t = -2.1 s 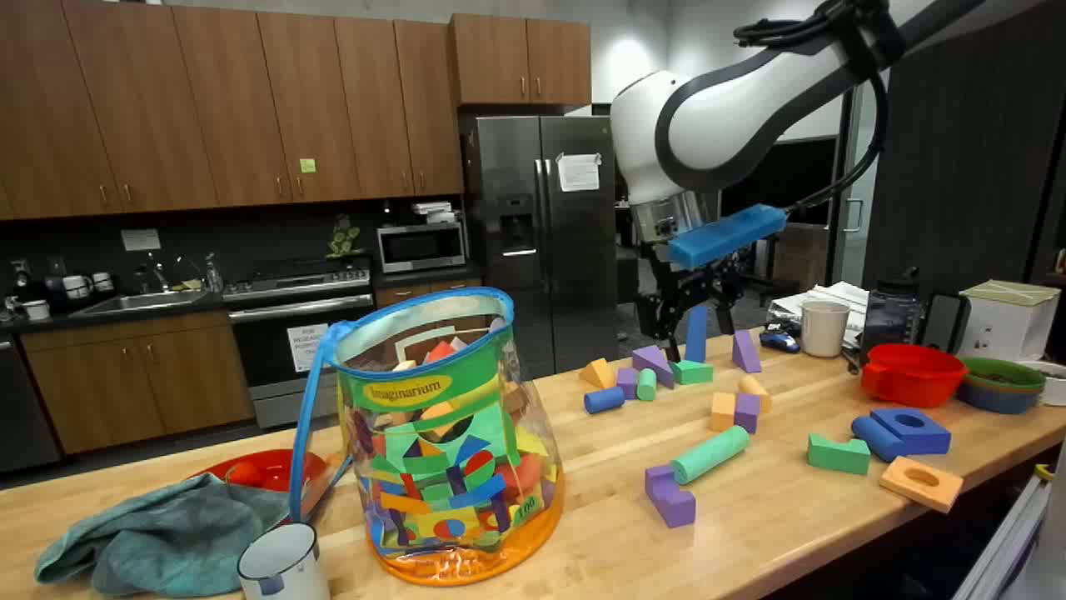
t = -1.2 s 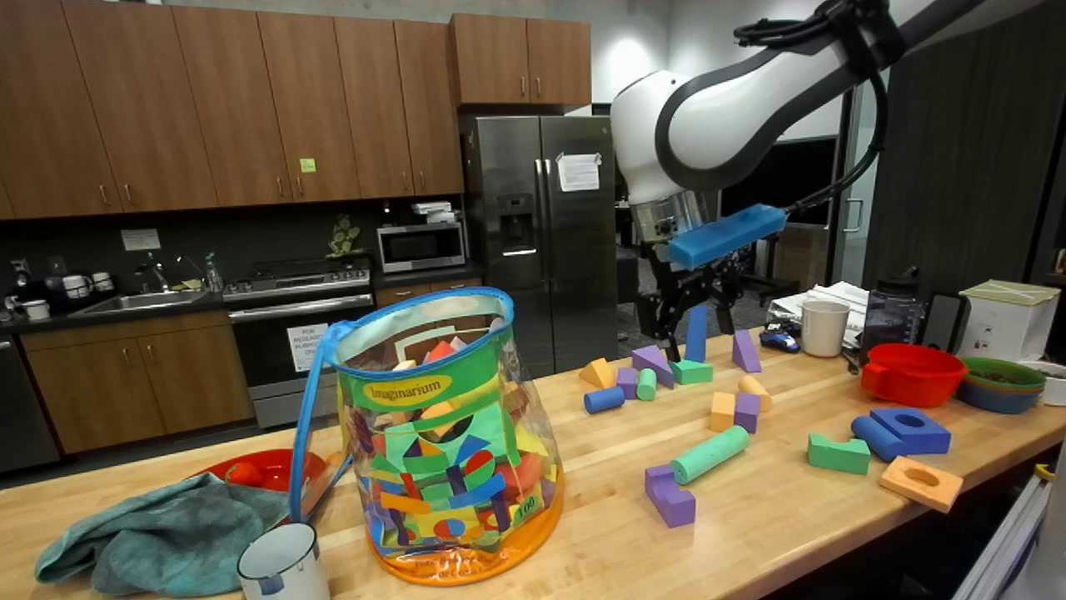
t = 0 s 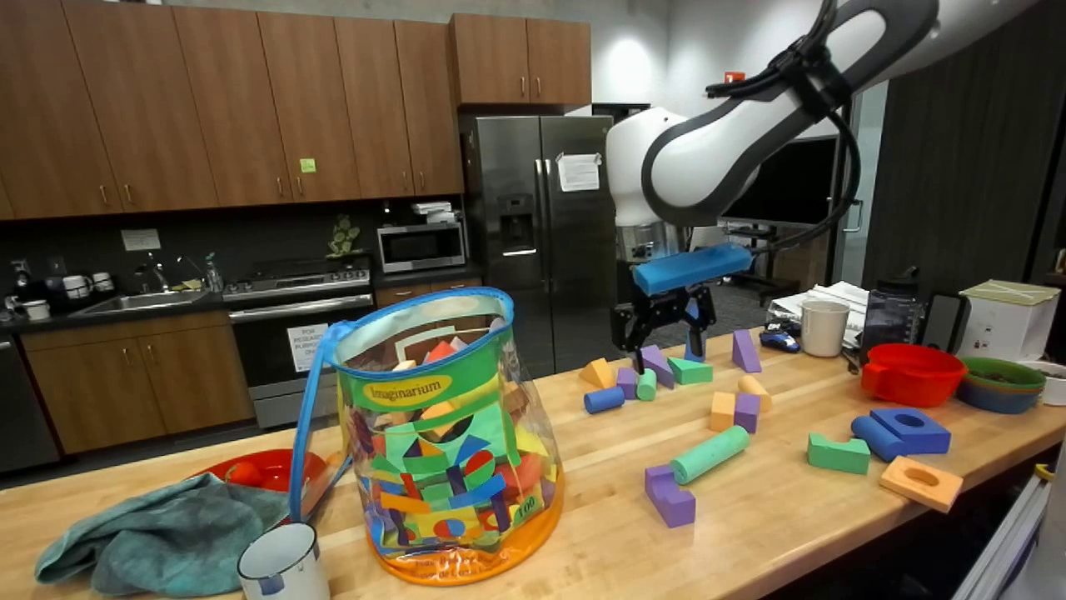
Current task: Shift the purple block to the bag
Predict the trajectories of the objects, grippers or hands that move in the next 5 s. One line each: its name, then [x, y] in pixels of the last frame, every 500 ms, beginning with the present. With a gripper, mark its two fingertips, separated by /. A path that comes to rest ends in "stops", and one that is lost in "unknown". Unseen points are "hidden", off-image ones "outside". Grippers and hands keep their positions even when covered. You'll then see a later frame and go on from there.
purple arch block: [670, 495] [670, 495] [670, 495] [670, 495] [670, 495] [670, 495] [670, 495] [672, 496] [672, 486] [671, 471] [670, 456]
long green cylinder block: [710, 455] [710, 455] [710, 455] [710, 455] [710, 455] [712, 457] [718, 462] [725, 468] stops
gripper: [695, 356]/[643, 372] [702, 386]/[652, 402] [721, 412]/[673, 438] [721, 434]/[676, 461] [696, 445]/[650, 466] [695, 455]/[651, 476] [711, 490]/[666, 510] [715, 506]/[669, 525] [671, 510]/[620, 519] [657, 485]/[607, 490] [663, 454]/[618, 461]

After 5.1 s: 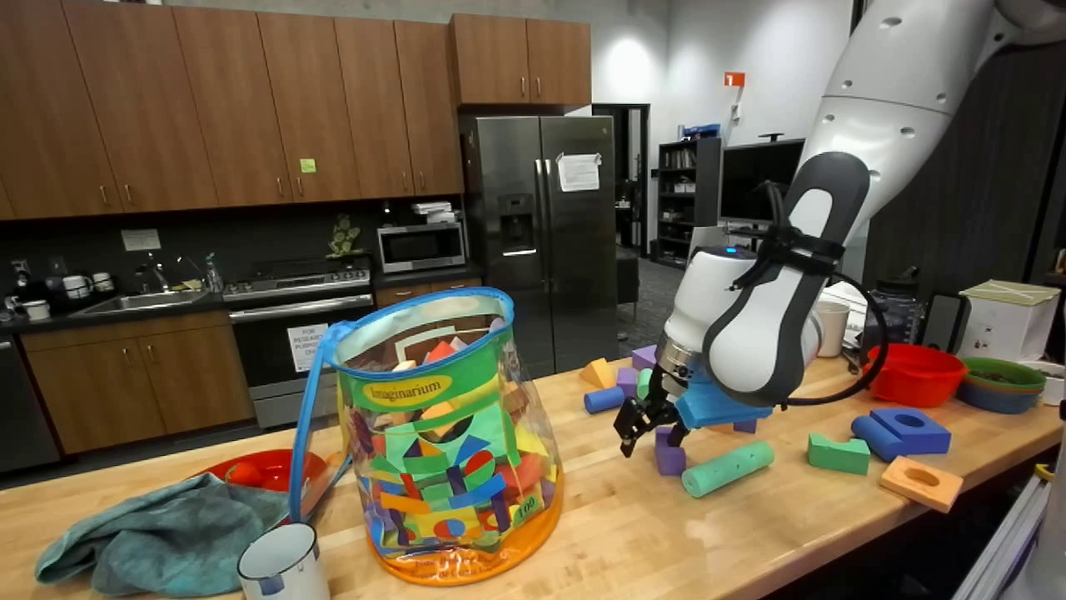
purple arch block: [670, 452] [674, 441] [674, 434] [675, 433] [675, 433] [675, 433] [675, 433] [665, 431] [678, 423] [672, 402] [634, 360]
gripper: [669, 446]/[626, 453] [666, 407]/[625, 414] [664, 366]/[619, 379] [688, 376]/[639, 393] [699, 393]/[651, 409] [690, 419]/[643, 432] [686, 421]/[642, 432] [664, 423]/[642, 428] [676, 415]/[655, 419] [685, 396]/[663, 404] [622, 356]/[595, 361]

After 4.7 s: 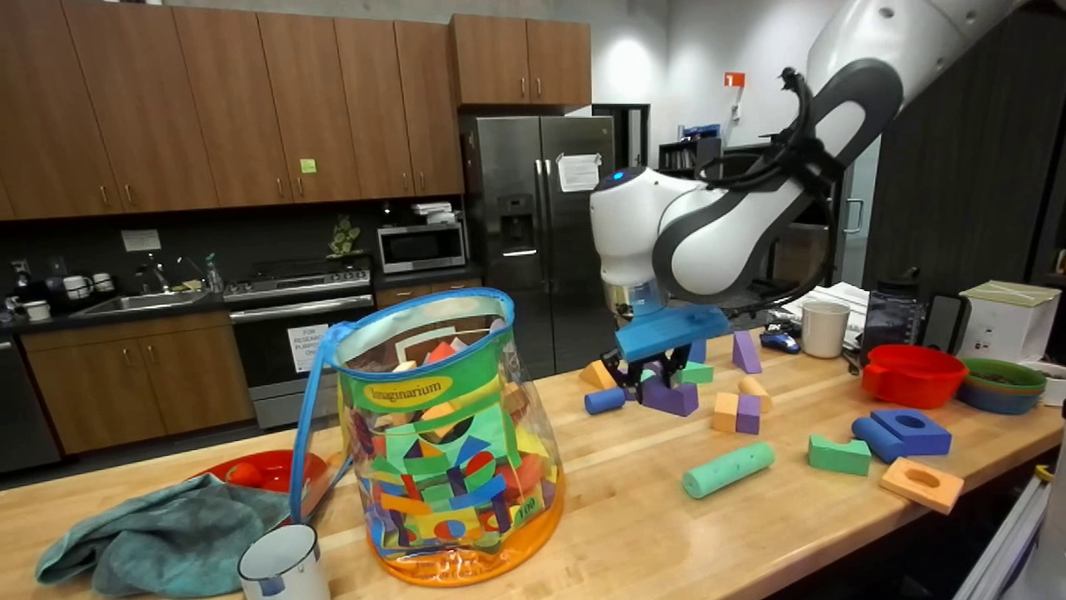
purple arch block: [670, 395] [615, 342] [553, 301] [491, 293] [461, 322] [435, 327] [436, 273] [443, 271] [458, 347] stops
gripper: [665, 390]/[642, 398] [608, 335]/[580, 338] [544, 296]/[515, 290] [483, 284]/[454, 269] [457, 324]/[429, 308] [419, 319]/[390, 299] [404, 253]/[378, 227] [448, 236]/[427, 214] [477, 254]/[436, 215] [491, 252]/[451, 211] [549, 236]/[518, 200]

